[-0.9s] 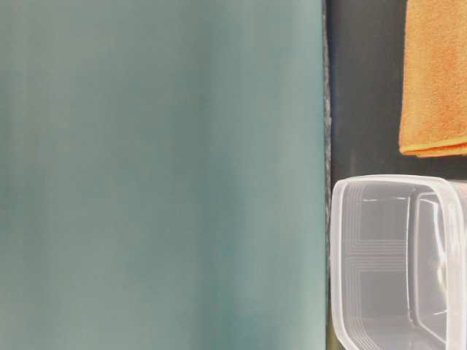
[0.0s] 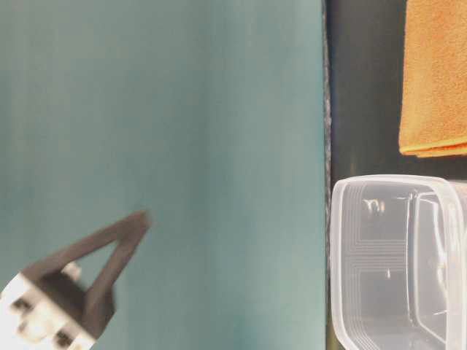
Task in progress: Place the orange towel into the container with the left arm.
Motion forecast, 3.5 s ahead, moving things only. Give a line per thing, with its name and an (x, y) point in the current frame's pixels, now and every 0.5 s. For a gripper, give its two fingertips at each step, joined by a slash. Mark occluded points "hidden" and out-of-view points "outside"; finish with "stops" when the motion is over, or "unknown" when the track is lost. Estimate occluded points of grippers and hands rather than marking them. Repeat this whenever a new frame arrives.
orange towel: (435, 78) (435, 78) (431, 75) (424, 71) (417, 66) (395, 125) (368, 198) (342, 271)
robot gripper: (146, 212)/(150, 221) (290, 107)/(291, 117) (358, 60)/(358, 70) (379, 47)/(378, 57) (400, 35)/(399, 45) (380, 111)/(381, 121) (352, 208)/(353, 219) (323, 304)/(326, 316)

